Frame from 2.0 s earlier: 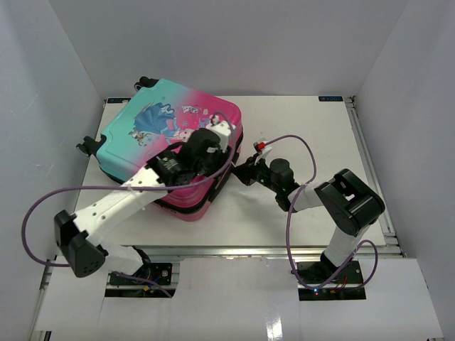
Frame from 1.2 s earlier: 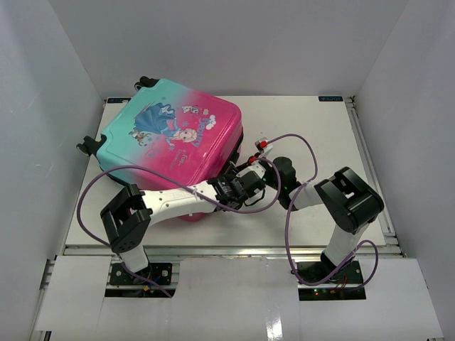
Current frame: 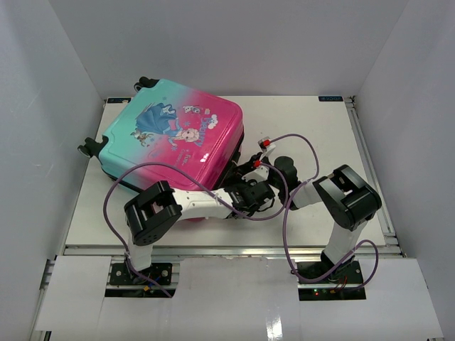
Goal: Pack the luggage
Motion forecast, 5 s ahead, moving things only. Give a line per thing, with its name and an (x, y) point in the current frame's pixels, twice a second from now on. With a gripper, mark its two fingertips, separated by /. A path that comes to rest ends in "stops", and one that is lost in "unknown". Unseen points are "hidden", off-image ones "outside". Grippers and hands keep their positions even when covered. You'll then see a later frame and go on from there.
pink and teal suitcase: (170, 147) (170, 148) (167, 151) (172, 146) (178, 144) (185, 142) (188, 141) stops
robot's left gripper: (224, 182)/(232, 187) (224, 184)/(227, 185) (215, 196)/(216, 196) (212, 208)/(212, 208) (224, 197)/(232, 202) (242, 180)/(252, 188) (245, 174)/(255, 182) (239, 171)/(249, 179) (238, 176)/(248, 184) (245, 179)/(245, 179) (232, 193)/(233, 193)
robot's right gripper: (235, 168)/(235, 167) (234, 167)/(235, 167) (237, 168)/(238, 167) (249, 153)/(250, 152) (256, 154)/(257, 154) (257, 156)/(258, 156) (257, 156)/(258, 156) (257, 156)/(258, 156) (257, 156)/(258, 156) (260, 155)/(261, 155) (257, 167)/(258, 167)

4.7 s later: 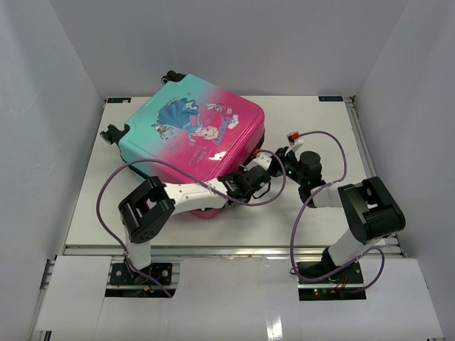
pink and teal suitcase: (191, 143) (187, 147) (182, 150) (177, 152) (174, 154) (173, 155) stops
robot's left gripper: (239, 184)/(240, 184) (231, 194)/(233, 195) (218, 201)/(220, 202) (215, 205)/(217, 206) stops
robot's right gripper: (259, 160)/(260, 160) (259, 166)/(260, 166) (308, 133)/(308, 133) (252, 160)/(257, 155) (242, 170)/(248, 164) (232, 181)/(239, 173) (224, 188)/(231, 181) (225, 184)/(230, 180) (229, 182)/(229, 182) (248, 166)/(248, 166) (250, 150)/(250, 150)

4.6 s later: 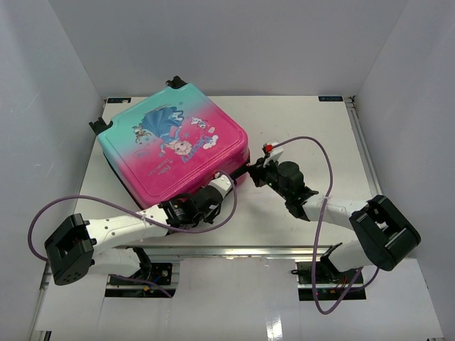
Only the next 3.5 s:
robot's left gripper: (212, 207)/(214, 208) (212, 206)/(214, 208) (213, 207)/(215, 208) (210, 197)/(223, 204) (199, 130)/(199, 130) (148, 151)/(148, 151) (135, 142)/(135, 142) (196, 135)/(208, 136)
robot's right gripper: (248, 166)/(248, 166) (250, 150)/(250, 150) (243, 142)/(243, 142) (238, 143)/(239, 142) (258, 140)/(263, 139) (245, 142)/(247, 142) (229, 154)/(230, 154) (251, 146)/(265, 146)

